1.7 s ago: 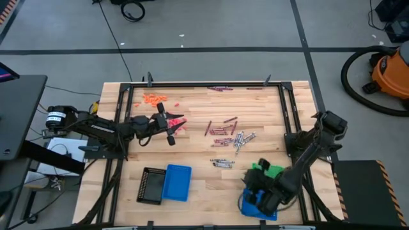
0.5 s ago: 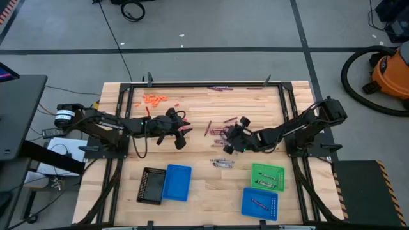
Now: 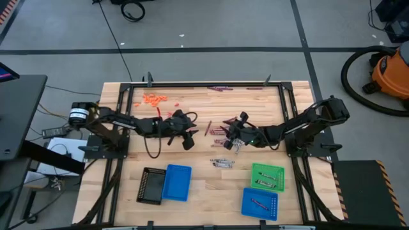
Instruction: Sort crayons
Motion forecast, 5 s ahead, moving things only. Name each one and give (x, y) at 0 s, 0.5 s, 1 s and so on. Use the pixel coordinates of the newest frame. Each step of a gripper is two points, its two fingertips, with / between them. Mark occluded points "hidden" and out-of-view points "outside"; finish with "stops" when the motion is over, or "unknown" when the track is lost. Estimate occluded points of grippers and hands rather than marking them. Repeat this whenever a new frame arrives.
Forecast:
robot's left gripper: (196, 126)/(198, 131) (201, 123)/(204, 127) (206, 122)/(209, 128) (206, 122)/(210, 127) (205, 128)/(205, 128) (202, 131)/(203, 131) (207, 131)/(207, 132) (226, 150)/(226, 151) (246, 176)/(246, 177) (256, 182)/(256, 183) (258, 195)/(258, 196)
robot's right gripper: (220, 126)/(223, 121) (221, 127)/(223, 122) (221, 127)/(224, 122) (221, 128)/(223, 124) (222, 129)/(225, 124) (224, 131)/(227, 126) (227, 130)/(229, 127) (240, 120)/(242, 117) (243, 126)/(245, 122) (245, 128)/(247, 124) (247, 126)/(250, 123)

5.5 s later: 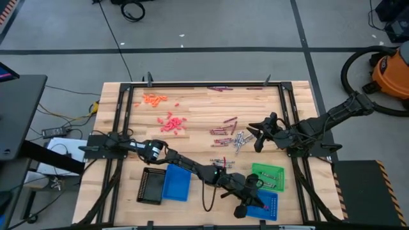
robot's left gripper: (263, 205)/(263, 206) (262, 201)/(260, 207) (261, 195)/(259, 200) (256, 192)/(253, 196) (248, 186)/(246, 191) (239, 180)/(236, 185) (229, 174)/(226, 179) (222, 168)/(220, 172) (216, 156)/(214, 161) (213, 155)/(212, 160) (212, 153)/(211, 156)

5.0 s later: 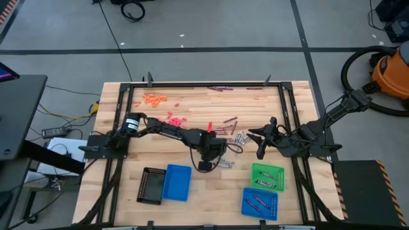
robot's left gripper: (212, 153)/(211, 156) (212, 152)/(211, 155) (216, 154)/(215, 159) (215, 155)/(215, 156) (216, 154)/(216, 154) (220, 147)/(220, 148) (224, 148)/(224, 148) (229, 161)/(229, 161) (215, 167)/(215, 167) (185, 170)/(185, 171) (176, 171)/(176, 171)
robot's right gripper: (247, 134)/(248, 130) (247, 133)/(248, 129) (246, 133)/(248, 129) (246, 133)/(248, 129) (246, 133)/(248, 129) (246, 133)/(248, 129) (246, 134)/(248, 130) (246, 134)/(248, 130) (241, 136)/(242, 133) (230, 147)/(232, 144) (231, 149)/(232, 146)

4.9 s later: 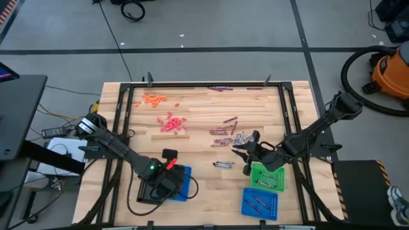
robot's left gripper: (176, 170)/(176, 171) (185, 165)/(185, 166) (176, 166)/(176, 166) (181, 171)/(181, 171) (216, 150)/(216, 150) (230, 148)/(230, 148) (239, 156)/(239, 157) (250, 166)/(249, 167) (265, 169)/(265, 169) (263, 169)/(263, 170) (263, 169)/(262, 172)
robot's right gripper: (231, 150)/(233, 146) (235, 148)/(236, 144) (238, 149)/(239, 146) (238, 149)/(239, 146) (240, 142)/(241, 139) (245, 136)/(246, 133) (251, 122)/(253, 119) (254, 120)/(256, 118) (260, 114)/(261, 113) stops

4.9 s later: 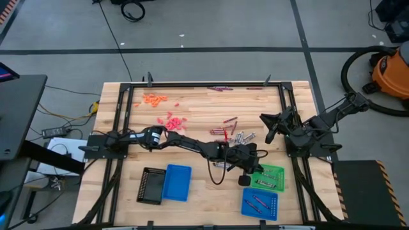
robot's left gripper: (263, 169)/(263, 171) (257, 167)/(255, 174) (235, 160)/(234, 164) (231, 157)/(231, 162) (233, 158)/(233, 162) (232, 158)/(232, 163) (232, 158)/(232, 162) (231, 159)/(231, 162) (228, 157)/(228, 158) (235, 168)/(235, 169) (254, 170)/(254, 170)
robot's right gripper: (260, 116)/(261, 114) (259, 117)/(261, 115) (259, 121)/(261, 119) (258, 122)/(259, 120) (258, 122)/(259, 120) (257, 122)/(259, 120) (257, 122)/(259, 120) (257, 122)/(259, 120) (257, 124)/(258, 122) (252, 131)/(253, 129) (254, 127)/(255, 125)

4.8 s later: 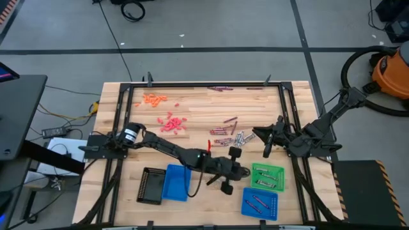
robot's left gripper: (248, 171)/(248, 171) (260, 171)/(260, 172) (267, 173)/(267, 174) (267, 172)/(266, 178) (263, 182)/(261, 186) (246, 194)/(244, 196) (229, 191)/(228, 192) (220, 187)/(219, 188) (212, 183)/(211, 184) (219, 177)/(217, 181) (223, 177)/(221, 183)
robot's right gripper: (252, 130)/(253, 128) (255, 127)/(256, 125) (256, 125)/(257, 124) (256, 125)/(257, 124) (255, 128)/(256, 126) (245, 138)/(245, 137) (236, 143)/(236, 141) (229, 150)/(230, 149) (233, 149)/(234, 148) (234, 147)/(235, 146) (236, 144)/(237, 142)

